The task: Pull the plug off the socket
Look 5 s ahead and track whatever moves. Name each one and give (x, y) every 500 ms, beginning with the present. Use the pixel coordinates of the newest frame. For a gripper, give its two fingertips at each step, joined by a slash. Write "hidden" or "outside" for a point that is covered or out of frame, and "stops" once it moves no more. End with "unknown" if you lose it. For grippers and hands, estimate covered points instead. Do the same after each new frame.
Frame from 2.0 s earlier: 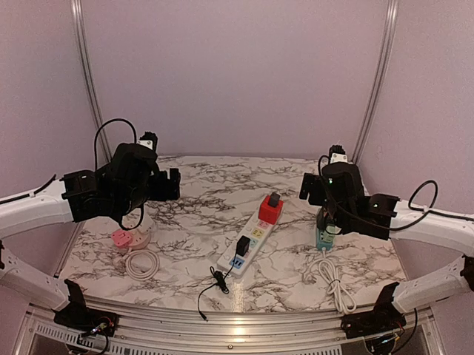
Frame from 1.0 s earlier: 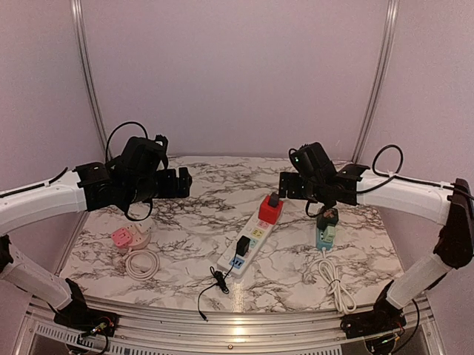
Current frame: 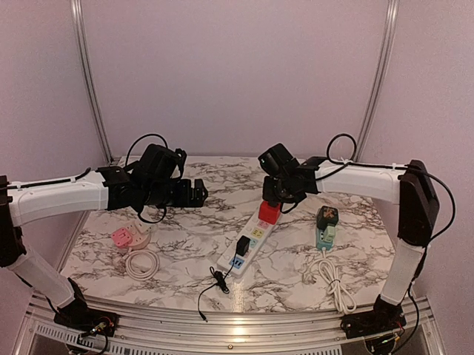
white power strip: (250, 237) (249, 240) (236, 246) (236, 246) (236, 246) (236, 246) (238, 246) (246, 244) stops
red cube adapter: (270, 210) (263, 211) (250, 216) (250, 216) (251, 215) (251, 215) (247, 214) (234, 211) (226, 213) stops
small dark grey plug: (273, 200) (264, 199) (253, 205) hidden (253, 204) (253, 204) (249, 203) (234, 199) (225, 201) stops
black adapter with cable: (243, 246) (243, 250) (231, 257) (231, 257) (231, 257) (231, 257) (235, 257) (256, 251) (263, 245) stops
robot's left gripper: (178, 194)/(207, 194) (178, 195)/(207, 193) (186, 205)/(214, 201) (190, 208)/(217, 204) (198, 217)/(222, 212) (207, 226)/(219, 224) (215, 240)/(222, 239) (228, 252)/(235, 252) (206, 222)/(214, 220) (200, 207)/(208, 204) (207, 207)/(215, 204)
robot's right gripper: (269, 193)/(280, 194) (259, 192)/(264, 192) (245, 201)/(254, 200) (250, 212)/(264, 211) (252, 197)/(272, 199) (271, 206)/(284, 209) (260, 219)/(272, 221) (243, 218)/(254, 218) (249, 206)/(264, 202) (218, 191)/(231, 183) (220, 201)/(230, 194)

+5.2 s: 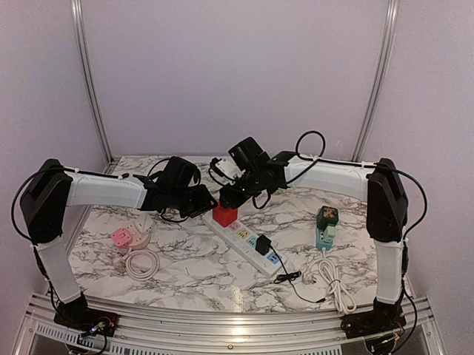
small dark grey plug: (224, 201) (224, 201) (225, 201) (226, 201) (228, 201) (240, 186) (263, 177) (275, 193) (276, 200) stops
robot's left gripper: (209, 207)/(216, 204) (211, 208)/(218, 205) (211, 209)/(218, 206) (213, 210)/(219, 207) (214, 210)/(221, 207) (214, 210)/(221, 207) (210, 208)/(220, 206) (202, 200)/(215, 198) (196, 212)/(209, 209) (201, 213)/(214, 211) (207, 223)/(220, 220)
robot's right gripper: (221, 202)/(230, 195) (222, 201)/(228, 198) (223, 200)/(229, 197) (225, 200)/(230, 197) (227, 200)/(232, 197) (229, 185)/(235, 183) (271, 179)/(277, 178) (269, 194)/(274, 195) (275, 197)/(282, 200) (279, 197)/(289, 200) (269, 191)/(282, 190)

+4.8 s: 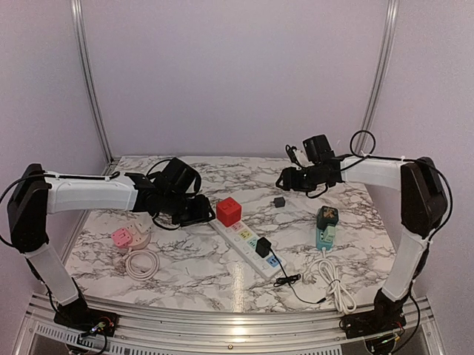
black adapter with cable: (263, 247) (263, 247) (263, 247) (263, 247) (263, 247) (263, 247) (264, 240) (265, 228) (279, 174) (301, 157) (304, 167)
robot's left gripper: (202, 220)/(215, 217) (219, 226)/(230, 223) (245, 230)/(247, 229) (247, 240)/(247, 240) (248, 240)/(248, 240) (248, 240)/(248, 240) (250, 240)/(250, 240) (250, 240)/(250, 240) (246, 237)/(246, 237) (241, 215)/(242, 215) (225, 210)/(227, 210)
robot's right gripper: (276, 185)/(289, 187) (264, 219)/(277, 214) (262, 237)/(275, 229) (257, 242)/(269, 235) (258, 245)/(266, 241) (258, 248)/(264, 245) (260, 247)/(265, 244) (260, 227)/(266, 224) (276, 171)/(283, 170) (299, 153)/(304, 153) (302, 166)/(306, 168)

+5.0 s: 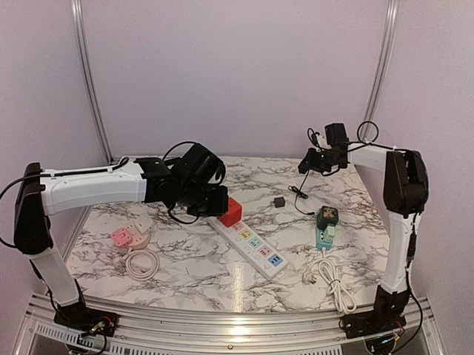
white power strip: (247, 243) (247, 243) (247, 243) (247, 243) (247, 243) (247, 243) (247, 243) (248, 247) (250, 253) stops
red cube adapter: (229, 212) (229, 212) (229, 212) (229, 212) (229, 212) (229, 212) (229, 212) (230, 216) (231, 223) stops
black adapter with cable: (304, 166) (303, 179) (305, 181) (310, 185) (310, 185) hidden hidden hidden hidden hidden hidden
robot's left gripper: (225, 210)/(227, 209) (223, 210)/(226, 210) (223, 212)/(226, 212) (223, 213)/(226, 212) (214, 212)/(217, 212) (194, 213)/(197, 212) (191, 214)/(194, 213) (193, 215)/(197, 213) (200, 221)/(202, 220) (209, 228)/(209, 228) (213, 232)/(213, 232)
robot's right gripper: (302, 164)/(306, 166) (302, 175)/(307, 178) (304, 177)/(313, 182) (313, 171)/(326, 177) (297, 178)/(314, 180) (241, 200)/(261, 191) (221, 217)/(239, 205) (223, 216)/(236, 208) (226, 226)/(239, 217) (226, 231)/(239, 222) (226, 230)/(240, 222)

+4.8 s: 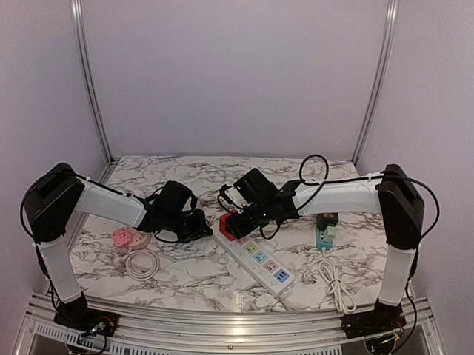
red cube adapter: (231, 226) (232, 225) (233, 225) (233, 225) (232, 223) (231, 217) (235, 201) (242, 176) (239, 181) (237, 190) (239, 189)
robot's left gripper: (212, 232)/(212, 232) (214, 230)/(214, 230) (217, 228)/(217, 228) (217, 229)/(217, 229) (217, 229)/(217, 229) (219, 229)/(219, 229) (218, 228)/(218, 228) (214, 225)/(214, 225) (186, 203)/(187, 203) (166, 206)/(168, 205) (162, 207)/(166, 206)
robot's right gripper: (226, 231)/(240, 222) (227, 230)/(240, 222) (227, 230)/(240, 222) (227, 229)/(241, 220) (227, 228)/(241, 220) (227, 228)/(241, 219) (228, 210)/(242, 201) (238, 177)/(252, 175) (236, 181)/(247, 184) (234, 187)/(245, 191) (236, 186)/(249, 191)

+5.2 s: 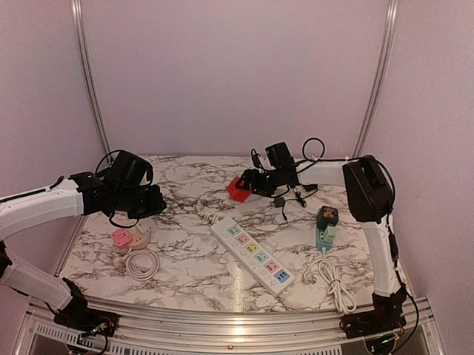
round pale pink socket: (136, 237) (136, 237) (136, 237) (136, 237) (137, 237) (149, 234) (172, 235) (182, 242) stops
pink plug adapter: (122, 237) (122, 237) (122, 237) (122, 237) (123, 237) (135, 234) (157, 232) (166, 239) stops
white plug adapter: (144, 223) (144, 223) (144, 223) (144, 223) (145, 223) (159, 222) (184, 226) (194, 233) stops
robot's left gripper: (162, 206)/(165, 205) (159, 207)/(163, 206) (141, 212)/(149, 209) (103, 241)/(120, 227) (116, 239)/(130, 224) (127, 231)/(138, 222) (157, 230)/(169, 225) (164, 237)/(177, 232) (151, 228)/(169, 224) (166, 229)/(170, 228) (169, 238)/(172, 237)
robot's right gripper: (238, 186)/(251, 191) (246, 182)/(259, 187) (248, 179)/(262, 182) (235, 175)/(250, 175) (234, 188)/(249, 187) (234, 186)/(249, 186) (220, 201)/(234, 201) (196, 221)/(208, 223) (196, 228)/(208, 231) (196, 234)/(206, 237) (191, 232)/(199, 235)

